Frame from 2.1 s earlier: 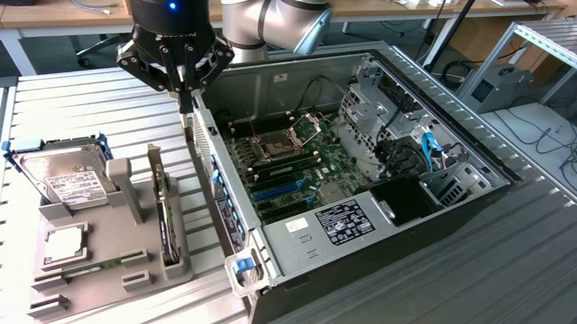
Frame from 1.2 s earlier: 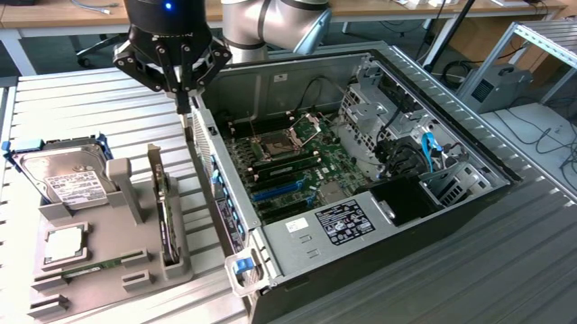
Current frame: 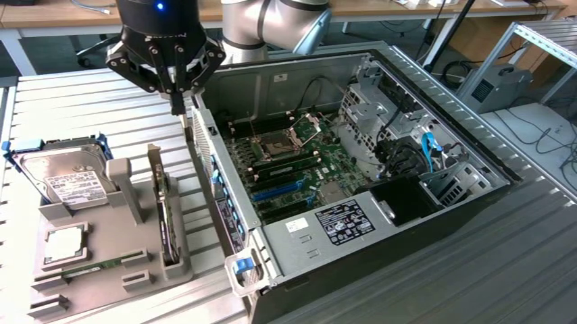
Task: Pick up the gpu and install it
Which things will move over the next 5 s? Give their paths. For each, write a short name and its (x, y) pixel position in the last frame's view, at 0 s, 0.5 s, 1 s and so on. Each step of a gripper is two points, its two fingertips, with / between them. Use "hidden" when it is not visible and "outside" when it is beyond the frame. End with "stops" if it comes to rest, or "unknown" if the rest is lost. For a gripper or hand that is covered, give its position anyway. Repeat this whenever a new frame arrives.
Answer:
gripper: (180, 110)/(180, 110) (177, 111)/(177, 111) (174, 111)/(173, 111) (170, 112)/(170, 112) (157, 114)/(156, 114) (154, 124)/(154, 124) (152, 135)/(151, 135) stops

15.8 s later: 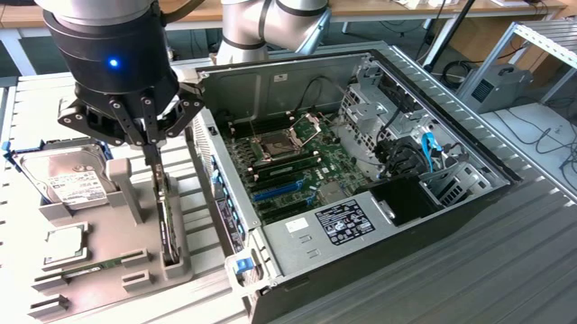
gripper: (156, 159)/(155, 159) (156, 161)/(155, 161) (156, 162)/(156, 162) (157, 165)/(156, 165) (157, 167)/(157, 167) (158, 169)/(157, 169) (159, 172)/(158, 172) stops

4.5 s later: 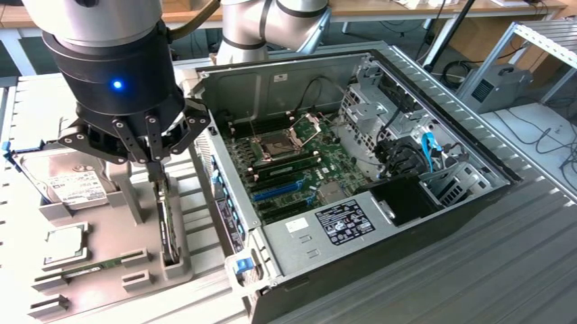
gripper: (159, 175)/(159, 176) (159, 176)/(159, 176) (163, 175)/(155, 176) (174, 172)/(144, 178) (174, 172)/(144, 178) (174, 173)/(144, 179) (174, 174)/(144, 180) (175, 175)/(145, 181) stops

